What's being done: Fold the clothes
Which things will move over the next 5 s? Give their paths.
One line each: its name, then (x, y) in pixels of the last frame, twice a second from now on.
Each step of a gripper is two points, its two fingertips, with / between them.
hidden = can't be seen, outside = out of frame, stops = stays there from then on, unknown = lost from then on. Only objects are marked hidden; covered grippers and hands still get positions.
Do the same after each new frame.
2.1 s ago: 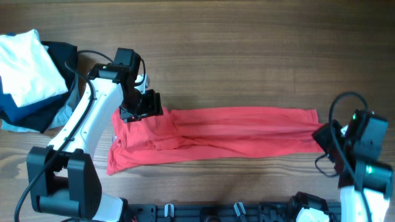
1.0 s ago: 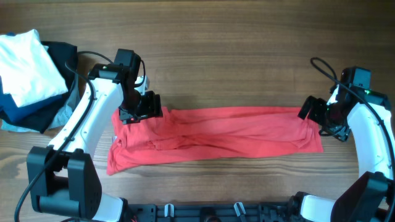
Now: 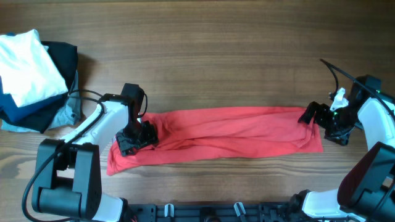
red T-shirt with white logo: (210, 136) (210, 136) (207, 136) (238, 129) (220, 133) (215, 134) (215, 135) (215, 135) (216, 135) (175, 124) (170, 122)
robot's left gripper: (135, 154)/(155, 146) (136, 153)/(155, 146) (135, 153)/(155, 145) (130, 134)/(158, 122) (117, 134)/(144, 119) (117, 135)/(144, 119) (117, 139)/(144, 123) (127, 143)/(153, 129) (152, 147)/(173, 137) (135, 133)/(135, 133) (148, 118)/(149, 118)
robot's right gripper: (300, 121)/(324, 136) (297, 121)/(320, 132) (292, 127)/(292, 128) (329, 108)/(330, 109) (285, 110)/(286, 110) (248, 120)/(257, 119) (248, 119)/(262, 118) (239, 118)/(253, 117) (249, 117)/(258, 117) (285, 104)/(298, 108) (289, 102)/(303, 106)

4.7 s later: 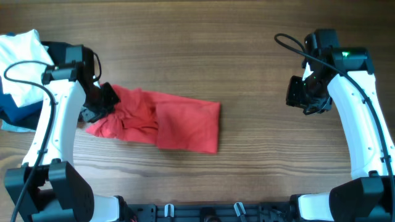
red T-shirt with white logo: (159, 120) (177, 123) (186, 126) (185, 126) (185, 127) (185, 128) (185, 128) (187, 131) (197, 129) stops
robot's left gripper: (112, 112)/(112, 112) (174, 123)/(175, 123) (192, 131)/(206, 132) (133, 96)/(150, 89) (210, 132)/(222, 130) (164, 112)/(183, 108) (151, 93)/(169, 88) (145, 128)/(159, 124) (134, 145)/(148, 142) (170, 96)/(192, 92) (201, 112)/(201, 112)
robot's right gripper: (290, 103)/(304, 107) (290, 103)/(304, 106) (289, 103)/(304, 107) (255, 99)/(268, 99) (257, 100)/(270, 101) (258, 104)/(274, 106) (208, 145)/(213, 145) (206, 144)/(211, 144) (231, 107)/(238, 107) (254, 97)/(271, 96) (257, 106)/(274, 105)

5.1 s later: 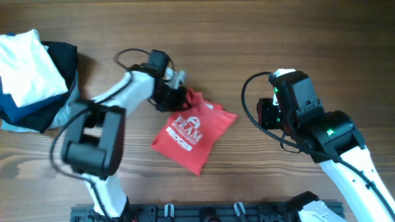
red T-shirt with white logo: (194, 131) (78, 59) (21, 58) (18, 63) (15, 68) stops
robot's left gripper: (190, 109)/(191, 109) (68, 39)/(68, 39) outside outside outside (93, 75)/(123, 61) (101, 115)/(134, 105) (93, 128)/(127, 121) (94, 131)/(127, 124) stops
robot's right gripper: (259, 107)/(275, 106) (262, 110)/(276, 109) (262, 112)/(277, 112) (263, 114)/(278, 114) (259, 113)/(281, 113) (247, 78)/(280, 79) (272, 100)/(306, 103) (280, 117)/(313, 119) (285, 112)/(321, 109) (282, 112)/(318, 106) (275, 117)/(308, 111)

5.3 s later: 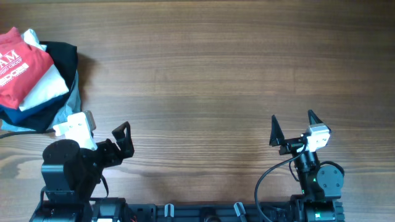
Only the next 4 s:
robot's left gripper: (94, 131)/(127, 124) (93, 133)/(126, 125) (96, 116)/(128, 113) (99, 119)/(130, 116) stops

